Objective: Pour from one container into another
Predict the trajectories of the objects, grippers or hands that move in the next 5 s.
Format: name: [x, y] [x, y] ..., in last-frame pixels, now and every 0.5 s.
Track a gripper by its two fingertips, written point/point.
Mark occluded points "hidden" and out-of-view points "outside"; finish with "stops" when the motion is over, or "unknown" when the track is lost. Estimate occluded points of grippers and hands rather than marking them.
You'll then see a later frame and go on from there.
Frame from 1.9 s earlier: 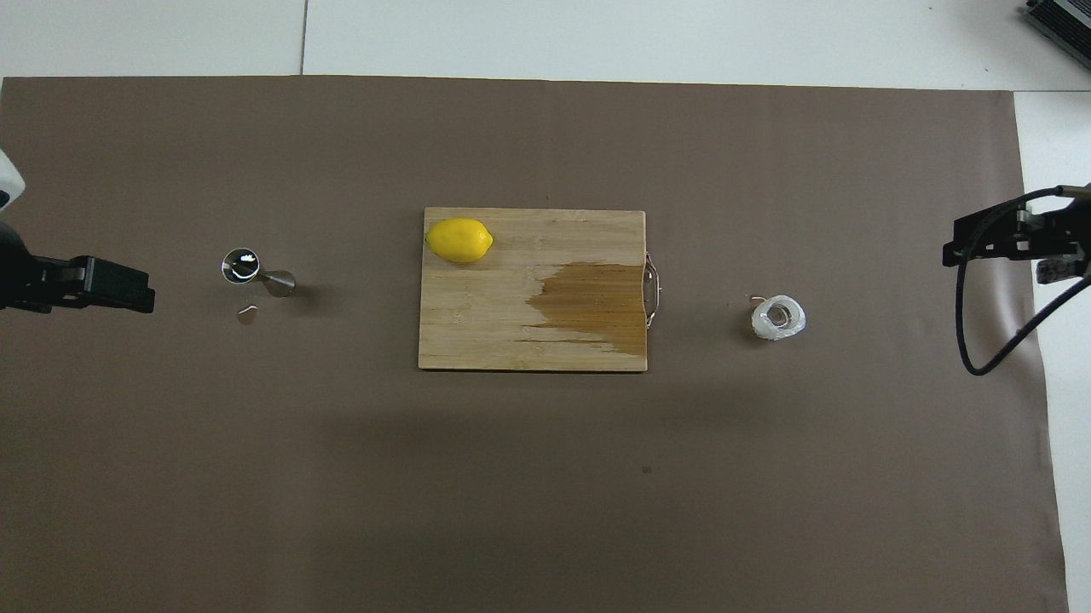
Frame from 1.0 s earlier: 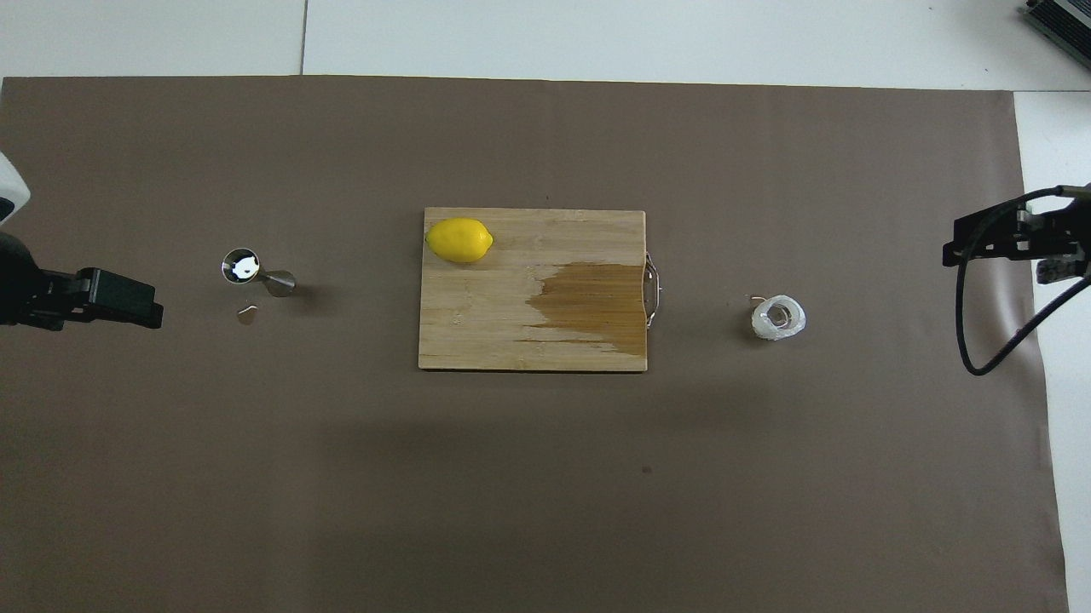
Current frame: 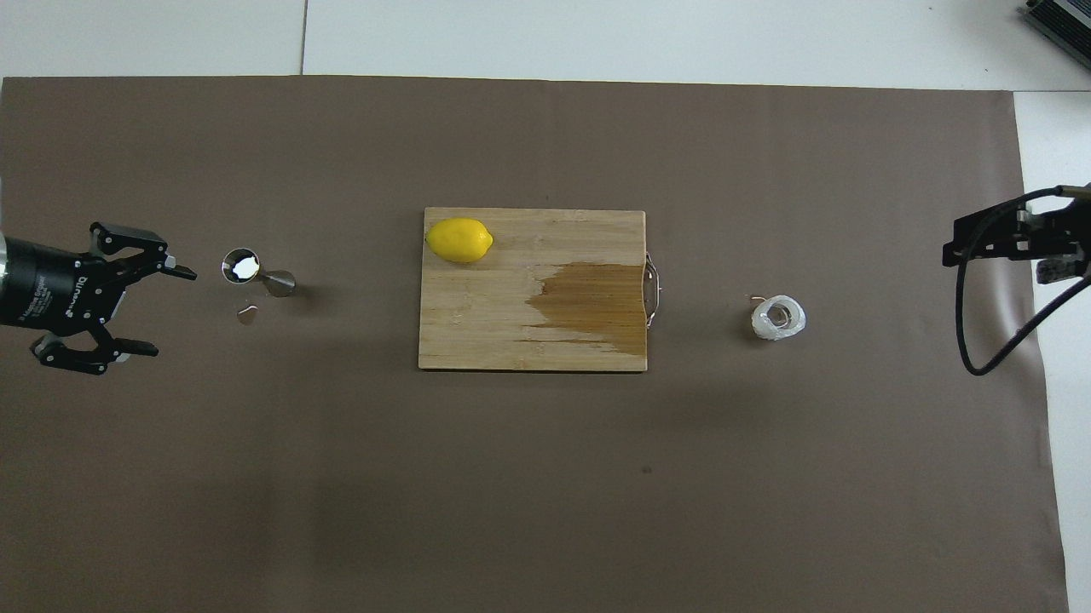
robot's left gripper: [186, 275]/[152, 345] [179, 277]/[181, 353] [174, 246]/[204, 309] [200, 246]/[235, 299] [214, 250]/[249, 300] [226, 244]/[262, 295] [225, 243]/[262, 294] [234, 241]/[270, 291] [229, 241]/[266, 290] stops

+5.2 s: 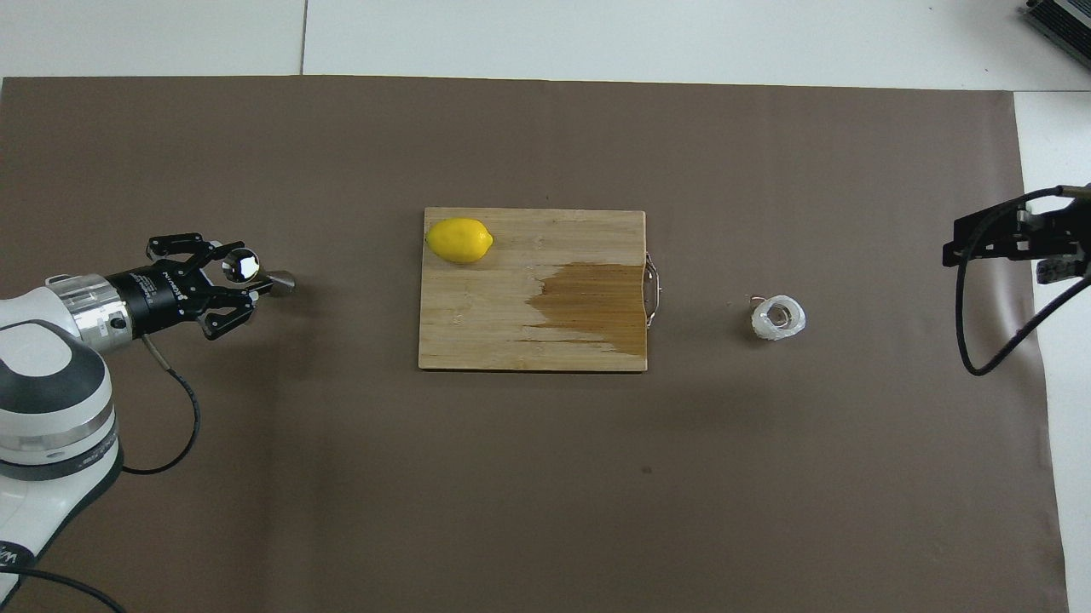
steel jigger: [257, 272] [256, 272] [254, 272] [261, 268] [280, 258] [334, 252] [459, 258] [510, 267] [577, 271] [586, 262] [588, 267]
robot's left gripper: [237, 245]/[264, 281] [241, 249]/[261, 275] [242, 249]/[261, 273] [251, 246]/[269, 270] [293, 229]/[309, 252] [367, 217]/[380, 238] [487, 236]/[494, 246] [530, 245]/[539, 254] [592, 250]/[601, 258] stops

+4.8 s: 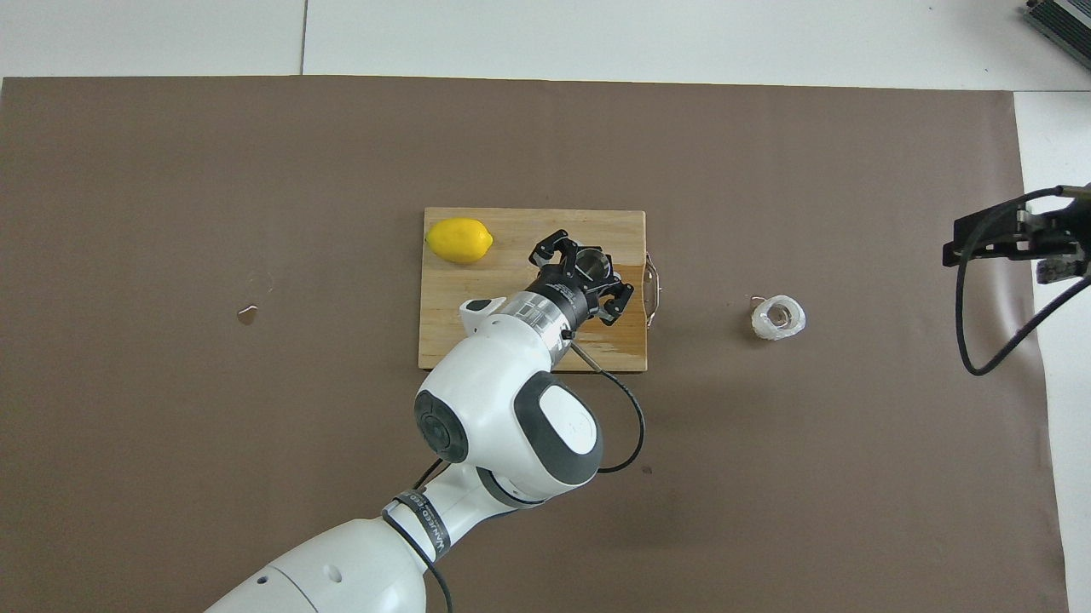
robot's left gripper: [601, 244]/[609, 251] [595, 246]/[604, 253] [587, 242]/[607, 257] [579, 237]/[612, 262] [577, 223]/[631, 264] [584, 203]/[639, 253] [559, 165]/[600, 228] [550, 188]/[552, 263] [475, 204]/[447, 274] [392, 225]/[333, 273] [314, 245]/[238, 269]
robot's right gripper: [1039, 269]/[949, 254] [1039, 269]/[949, 254] [1039, 269]/[949, 254] [1039, 269]/[949, 254] [1039, 269]/[949, 254] [1039, 269]/[949, 254] [1034, 268]/[944, 256] [1016, 265]/[944, 300] [954, 263]/[921, 324] [846, 262]/[836, 321] [802, 282]/[798, 341]

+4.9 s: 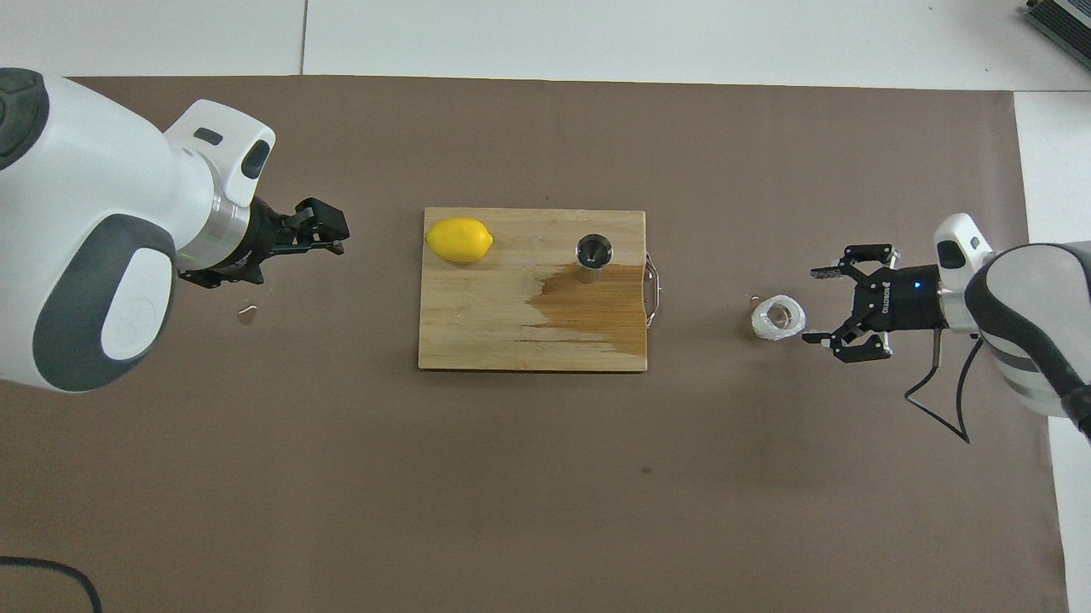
small clear cup: [777, 317] [777, 317] [777, 317] [778, 315] [758, 285] [701, 241] [663, 238] [635, 248] [626, 254] [627, 255] [637, 252]
robot's left gripper: [333, 245]/[259, 272] [226, 248]/[144, 261] [179, 270]/[89, 274] [163, 286]/[66, 288] [161, 295]/[64, 298] [152, 294]/[55, 299] [153, 293]/[56, 297] [150, 270]/[53, 275] [151, 283]/[54, 288] stops
robot's right gripper: [812, 275]/[805, 334] [774, 290]/[771, 346] [766, 285]/[763, 341] [758, 296]/[756, 326] [732, 264]/[728, 296] [692, 229]/[683, 262] [651, 231]/[640, 264] [642, 243]/[630, 276] [643, 248]/[628, 280] [645, 247]/[629, 280] [663, 242]/[647, 276]

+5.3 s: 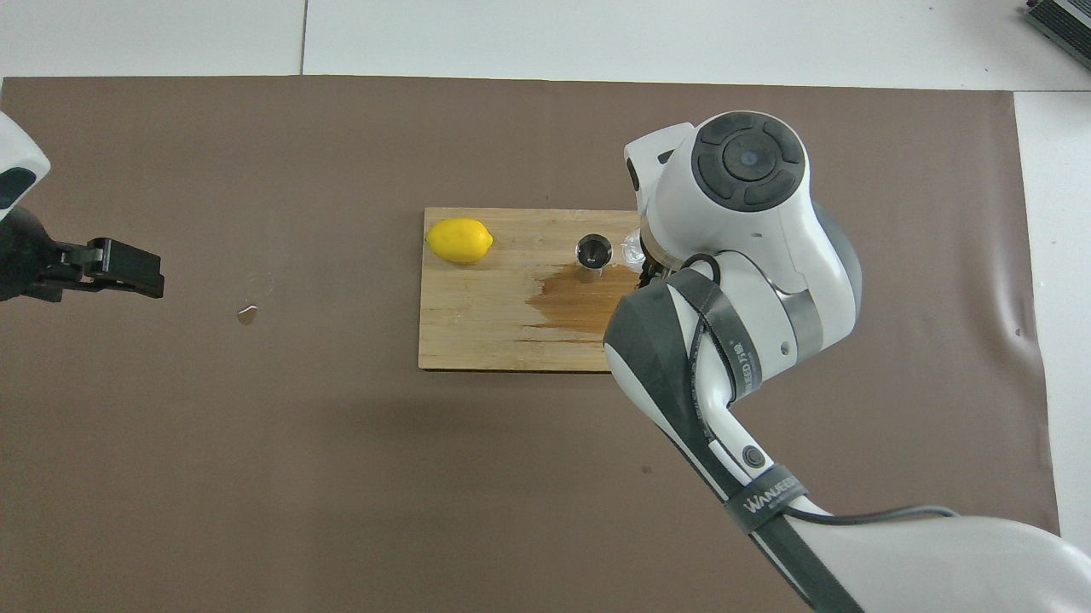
small clear cup: [643, 250] [628, 251] [619, 253] [615, 254] [614, 254] [608, 241] [620, 223] [669, 212] [745, 236] [774, 272] [773, 303]
robot's right gripper: [665, 241]/[650, 276] [644, 243]/[630, 277] [639, 244]/[626, 278] [639, 245]/[625, 278] [637, 242]/[624, 275] [626, 224]/[612, 257] [627, 217]/[612, 251] [661, 204]/[651, 240] [739, 223]/[736, 257] [763, 275]/[762, 307] [754, 295]/[754, 326]

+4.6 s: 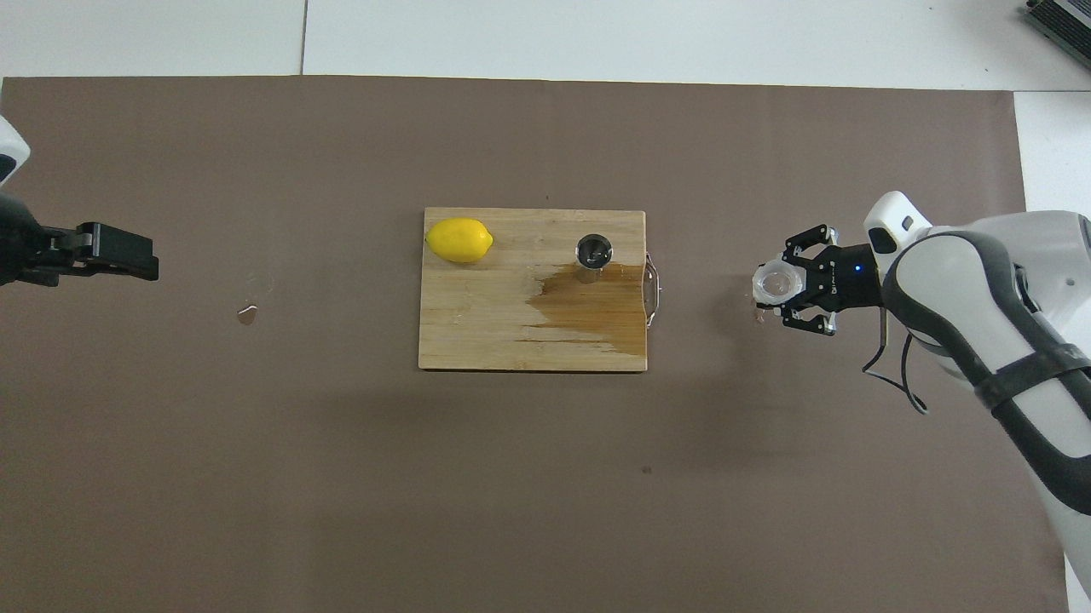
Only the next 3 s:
small clear cup: [777, 283] [772, 308] stops
robot's right gripper: [763, 283]/[763, 315] [754, 295]/[754, 326] [763, 273]/[760, 330] [770, 269]/[752, 325] [823, 282]/[786, 325] [921, 302]/[852, 321] [1001, 278]/[912, 283]

